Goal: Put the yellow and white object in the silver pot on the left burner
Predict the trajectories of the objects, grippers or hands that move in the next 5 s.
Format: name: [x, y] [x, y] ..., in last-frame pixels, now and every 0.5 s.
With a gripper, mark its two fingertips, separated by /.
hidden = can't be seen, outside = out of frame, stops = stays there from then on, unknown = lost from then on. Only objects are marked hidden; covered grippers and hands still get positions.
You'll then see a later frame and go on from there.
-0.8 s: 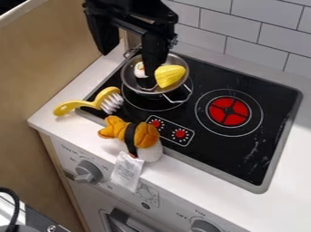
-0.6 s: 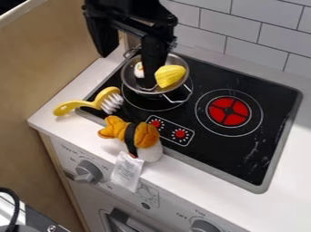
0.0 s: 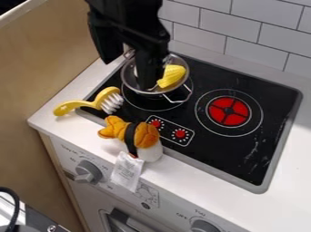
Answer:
orange and white plush shrimp sushi: [133, 141] [133, 141] [133, 141] [133, 141] [133, 141] [133, 141] [133, 141] [133, 142] [132, 141] [127, 125] [123, 89]
black robot gripper: [109, 63]/[148, 89] [131, 63]/[156, 93] [142, 67]/[143, 101] [125, 71]/[112, 107] [125, 88]/[111, 127] [137, 103]/[124, 145] [144, 115]/[134, 156] [143, 127]/[135, 161] [141, 133]/[137, 159] [136, 117]/[134, 143] [135, 81]/[133, 105]

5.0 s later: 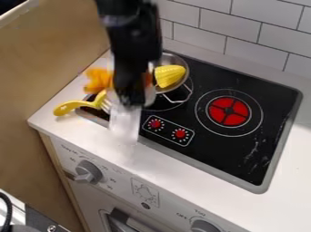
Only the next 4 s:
orange and white plush shrimp sushi: [123, 89] [131, 63] [140, 59] [143, 69] [143, 72] [143, 76] [142, 79] stops
black robot gripper: [135, 81]/[133, 105] [141, 56]/[140, 78] [149, 51]/[148, 73] [154, 60]/[152, 82] [155, 62]/[153, 84] [152, 50]/[151, 74] [150, 38]/[148, 65] [149, 37]/[158, 67] [148, 45]/[175, 78]

